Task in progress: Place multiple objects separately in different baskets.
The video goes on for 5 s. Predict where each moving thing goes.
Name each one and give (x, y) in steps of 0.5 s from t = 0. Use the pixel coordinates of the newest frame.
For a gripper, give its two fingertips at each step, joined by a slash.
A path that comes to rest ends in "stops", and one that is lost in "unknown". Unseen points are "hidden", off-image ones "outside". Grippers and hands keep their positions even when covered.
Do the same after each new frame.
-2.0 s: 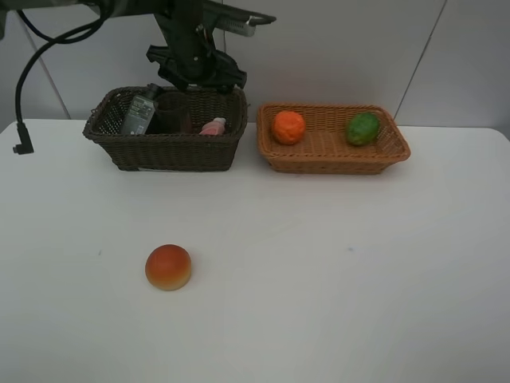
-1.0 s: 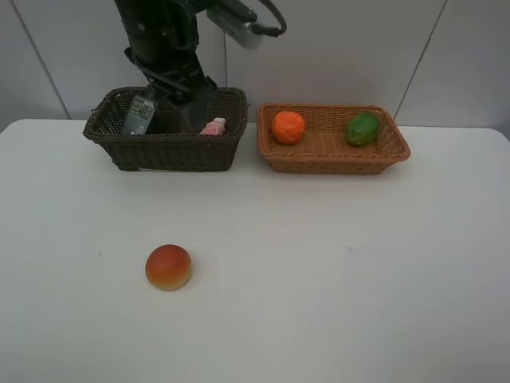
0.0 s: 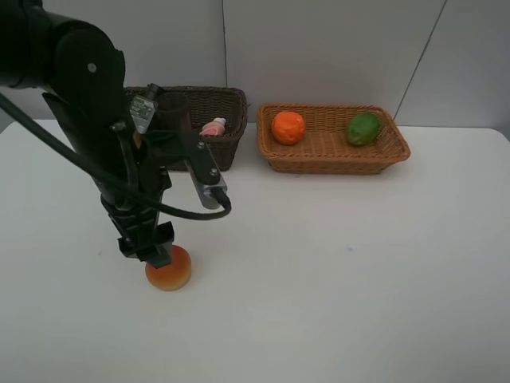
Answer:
black gripper: (155, 240)/(161, 266) (160, 249)/(166, 274) (164, 257)/(171, 282) (165, 261)/(172, 288) (167, 261)/(174, 289) (166, 263)/(173, 291) (165, 268)/(170, 296) (163, 270)/(167, 300) (164, 270)/(166, 298) (164, 270)/(164, 295) (164, 266)/(163, 290)

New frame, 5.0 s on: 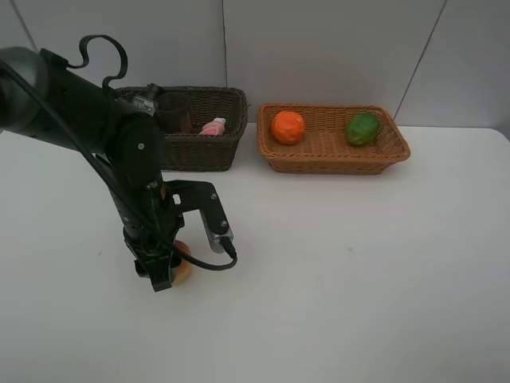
red-orange peach: (169, 263) (172, 242) (193, 211) (239, 153) (277, 120) (300, 117) (306, 115) (324, 130) (343, 148) stops
black gripper: (164, 266)/(163, 290) (166, 250)/(160, 274) (187, 220)/(186, 243) (234, 158)/(244, 173) (272, 122)/(286, 133) (294, 121)/(307, 133) (300, 120)/(314, 131) (296, 117)/(316, 129) (289, 114)/(316, 129) (270, 105)/(303, 130) (235, 79)/(276, 106)

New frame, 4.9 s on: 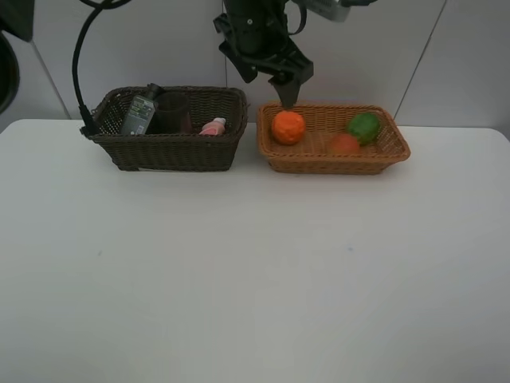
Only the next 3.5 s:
black gripper: (248, 82)/(288, 109) (163, 66)/(210, 90) (26, 97)/(92, 118) outside outside outside outside outside

